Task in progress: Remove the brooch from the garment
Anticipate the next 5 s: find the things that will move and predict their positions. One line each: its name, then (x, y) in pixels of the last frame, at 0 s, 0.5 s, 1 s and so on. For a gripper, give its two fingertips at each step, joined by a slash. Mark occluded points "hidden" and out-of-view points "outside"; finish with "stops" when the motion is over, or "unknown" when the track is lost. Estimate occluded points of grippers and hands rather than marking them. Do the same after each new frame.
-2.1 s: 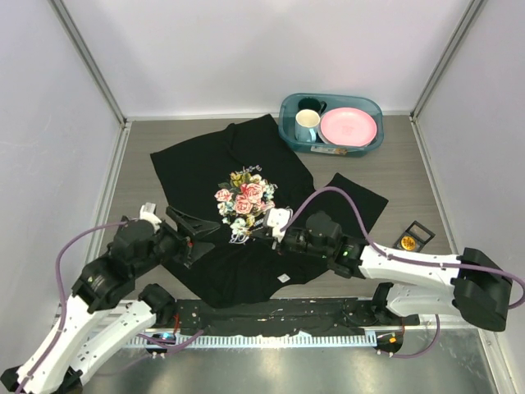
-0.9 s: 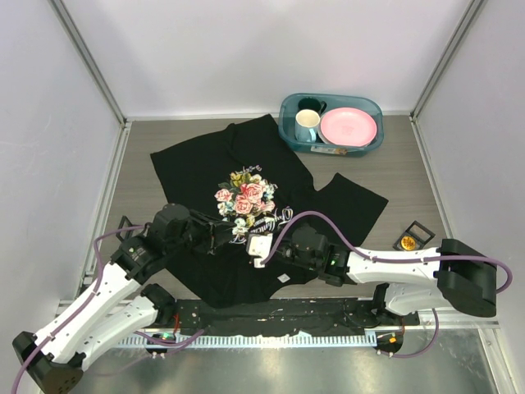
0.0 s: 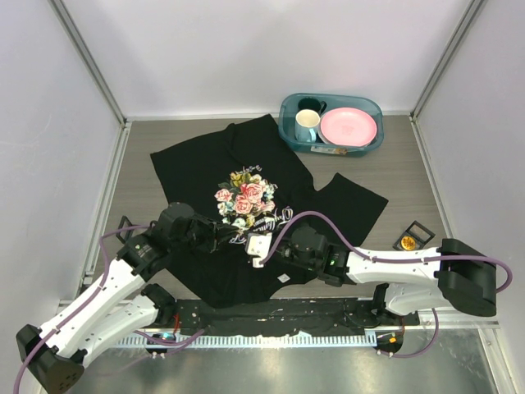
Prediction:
small pale brooch: (240, 230) (240, 230) (198, 215) (157, 219) (150, 228) (145, 223) (137, 224) stops
robot's left gripper: (236, 231)/(237, 228) (231, 226)/(231, 226) (197, 213)/(197, 213) (152, 219)/(152, 219) (146, 229)/(146, 229) (141, 225)/(141, 225) (134, 227)/(134, 227) (136, 233)/(136, 233) (134, 230)/(134, 230) stops
robot's right gripper: (242, 232)/(242, 232) (242, 234)/(247, 220) (265, 232)/(280, 215) (263, 247)/(275, 229) (266, 250)/(277, 231) (268, 253)/(277, 234) (268, 254)/(278, 235) stops

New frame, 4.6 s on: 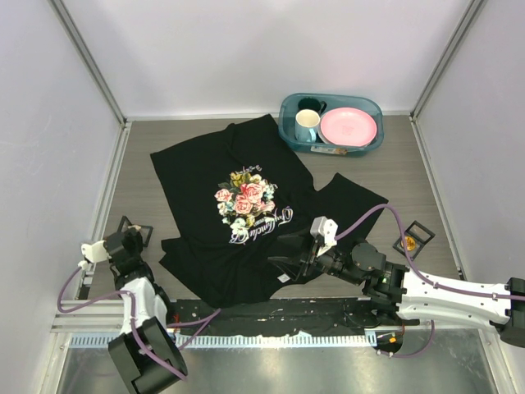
robot's left gripper: (132, 230)/(132, 230) (132, 229)/(132, 229) (130, 229)/(130, 229) (132, 231)/(132, 231) (132, 231)/(132, 231) (132, 228)/(132, 228) (133, 228)/(133, 228) (132, 227)/(132, 227) (132, 228)/(132, 228) (134, 234)/(134, 230) (135, 245)/(134, 227)

